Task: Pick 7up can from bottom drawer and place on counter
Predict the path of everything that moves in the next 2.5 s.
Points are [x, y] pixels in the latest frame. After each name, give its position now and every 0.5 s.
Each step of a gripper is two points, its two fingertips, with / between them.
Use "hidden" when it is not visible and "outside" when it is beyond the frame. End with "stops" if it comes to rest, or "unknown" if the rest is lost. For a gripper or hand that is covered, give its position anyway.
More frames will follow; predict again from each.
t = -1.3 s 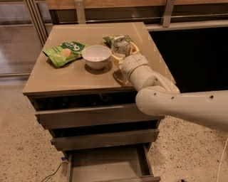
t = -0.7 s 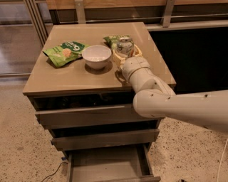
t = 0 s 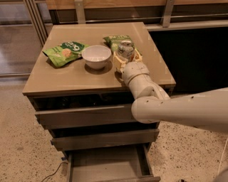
silver 7up can: [126, 53] [125, 54] [125, 56] [125, 57] stops
robot gripper: [115, 53]/[135, 49] [115, 54]/[135, 51] [115, 55]/[135, 52] [115, 56]/[135, 52] [115, 57]/[136, 52] [106, 64]/[145, 51]

